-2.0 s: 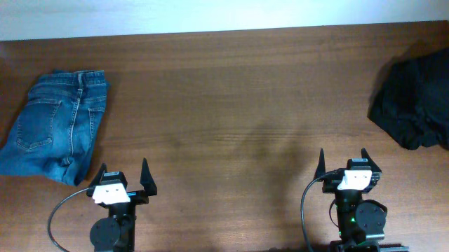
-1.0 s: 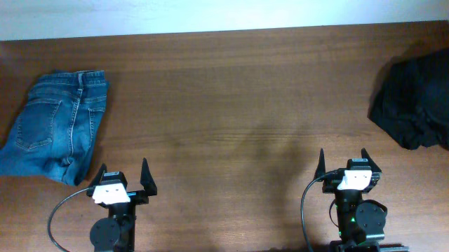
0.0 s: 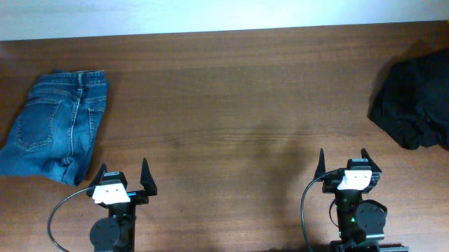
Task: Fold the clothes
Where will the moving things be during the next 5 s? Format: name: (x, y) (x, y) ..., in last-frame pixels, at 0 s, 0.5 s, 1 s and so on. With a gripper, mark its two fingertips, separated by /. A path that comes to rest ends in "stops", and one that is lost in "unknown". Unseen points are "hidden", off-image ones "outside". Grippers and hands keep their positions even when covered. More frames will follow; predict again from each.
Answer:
black trousers: (423, 90) (423, 90) (423, 90) (423, 90) (423, 89) (423, 88) (403, 68) (362, 64) (291, 70) (247, 89) (236, 99)
robot's left gripper: (106, 165)/(144, 160) (101, 163)/(140, 158) (90, 142)/(133, 136) (91, 117)/(135, 113) (96, 115)/(138, 112) (96, 113)/(138, 109) (96, 113)/(138, 109) (96, 113)/(138, 109) (96, 112)/(138, 109) (96, 112)/(138, 109) (106, 118)/(146, 115)
robot's right gripper: (323, 151)/(362, 150) (329, 146)/(368, 147) (331, 116)/(372, 114) (342, 90)/(382, 91) (411, 98)/(444, 114) (423, 102)/(424, 102) (411, 19)/(411, 19) (381, 26)/(382, 26) (286, 22)/(286, 22) (207, 74)/(234, 54) (307, 65)/(342, 60)

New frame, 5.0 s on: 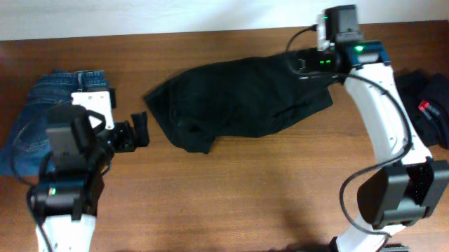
black trousers: (236, 99) (236, 99) (236, 99) (236, 99) (233, 100) (230, 100) (227, 100) (238, 103) (249, 106) (258, 108) (266, 110)
robot's left gripper: (106, 118)/(146, 115) (145, 138)/(173, 127) (165, 138)/(186, 121) (182, 134)/(185, 131) (157, 125)/(160, 124) (154, 126)/(159, 126) (152, 127)/(159, 126) (148, 131)/(155, 130) (147, 131)/(154, 130) (164, 130)/(171, 129) (171, 132)/(187, 129)
robot's right gripper: (307, 65)/(342, 60) (309, 83)/(341, 82) (309, 82)/(341, 82) (309, 82)/(341, 82) (307, 82)/(338, 81) (296, 97)/(324, 98) (298, 104)/(303, 105) (320, 101)/(321, 101) (351, 102)/(352, 103) (365, 105)/(366, 105) (366, 105)/(367, 105)

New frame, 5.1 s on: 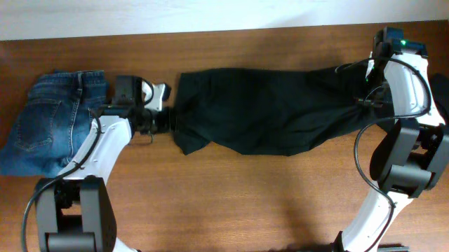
black trousers: (267, 110) (267, 110) (268, 110) (269, 111) (269, 94) (266, 102) (264, 112) (267, 113) (268, 113) stops
robot's left gripper: (172, 120)/(188, 118) (161, 86)/(180, 84) (170, 107)/(188, 103) (185, 113)/(185, 113) (169, 59)/(169, 59) (154, 98)/(156, 98) (142, 99)/(144, 98) (142, 95)/(145, 95) stops
robot's right gripper: (366, 105)/(367, 105) (366, 105)/(367, 105) (366, 105)/(367, 105) (365, 105)/(366, 105) (363, 105)/(364, 105) (363, 105)/(364, 105) (363, 106)/(364, 106) (364, 91)/(373, 93) (361, 89)/(378, 91) (361, 96)/(386, 100) (359, 107)/(376, 112)

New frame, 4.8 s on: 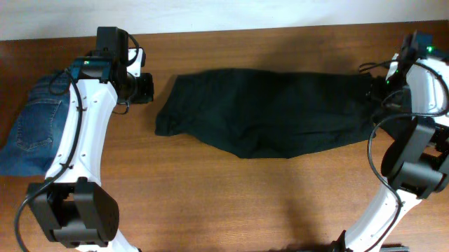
black trousers: (269, 113) (272, 110) (283, 98) (284, 97) (283, 100) (283, 102) (284, 103) (274, 97) (256, 105) (242, 125) (244, 126)
robot's left gripper: (141, 96)/(148, 95) (141, 96)/(148, 95) (141, 95)/(148, 95) (137, 95)/(155, 93) (162, 70)/(180, 70) (180, 83)/(196, 85) (197, 94)/(197, 94) (165, 62)/(165, 62) (147, 98)/(147, 98) (136, 112)/(140, 111) (132, 124)/(140, 123)
robot's right gripper: (366, 103)/(390, 110) (363, 95)/(364, 96) (376, 31)/(377, 31) (376, 44)/(376, 44) (373, 54)/(374, 54) (373, 55)/(374, 55) (374, 55)/(374, 55) (373, 65)/(373, 65) (373, 82)/(373, 82) (359, 112)/(360, 112) (353, 122)/(354, 122)

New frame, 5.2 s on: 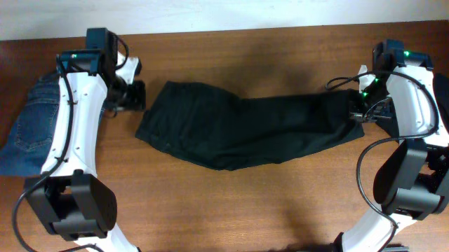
black trousers: (245, 126) (245, 126) (245, 128) (241, 131) (237, 136) (234, 140) (231, 141) (231, 140) (234, 137) (247, 131) (260, 125)
robot's left gripper: (132, 104)/(146, 104) (141, 86)/(162, 87) (176, 105)/(177, 105) (146, 118)/(147, 118) (144, 132)/(146, 132) (138, 138)/(147, 136) (128, 137)/(138, 136) (126, 137)/(136, 136) (126, 136)/(135, 135) (150, 114)/(154, 114) (218, 90)/(218, 90)
robot's right gripper: (353, 121)/(354, 121) (353, 121)/(354, 121) (353, 121)/(354, 121) (352, 118)/(353, 118) (344, 121)/(354, 122) (335, 118)/(360, 121) (329, 126)/(353, 129) (327, 122)/(351, 127) (333, 121)/(335, 121) (367, 125)/(370, 126) (364, 123)/(367, 125)

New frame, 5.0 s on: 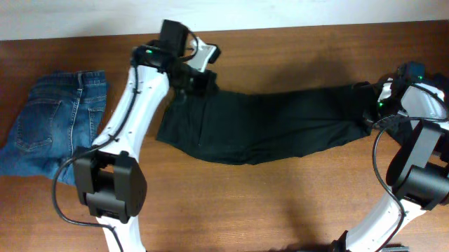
black trousers: (260, 125) (259, 125) (257, 128) (254, 130) (256, 128) (252, 125) (238, 128) (233, 129) (230, 130) (227, 128) (206, 137)
robot's left gripper: (218, 90)/(218, 90) (210, 118)/(210, 118) (194, 124)/(194, 124) (175, 128)/(180, 129) (171, 120)/(171, 120) (167, 109)/(167, 109) (167, 109)/(167, 109) (166, 109)/(166, 109) (166, 109)/(166, 109) (157, 96)/(158, 96) (155, 95)/(157, 95)
robot's right gripper: (364, 123)/(367, 125) (364, 123)/(367, 125) (360, 123)/(363, 124) (357, 123)/(360, 124) (359, 121)/(362, 122) (330, 100)/(334, 100) (294, 107)/(297, 106) (267, 118)/(278, 114) (269, 117)/(271, 116) (270, 113)/(272, 112) (238, 132)/(245, 124)

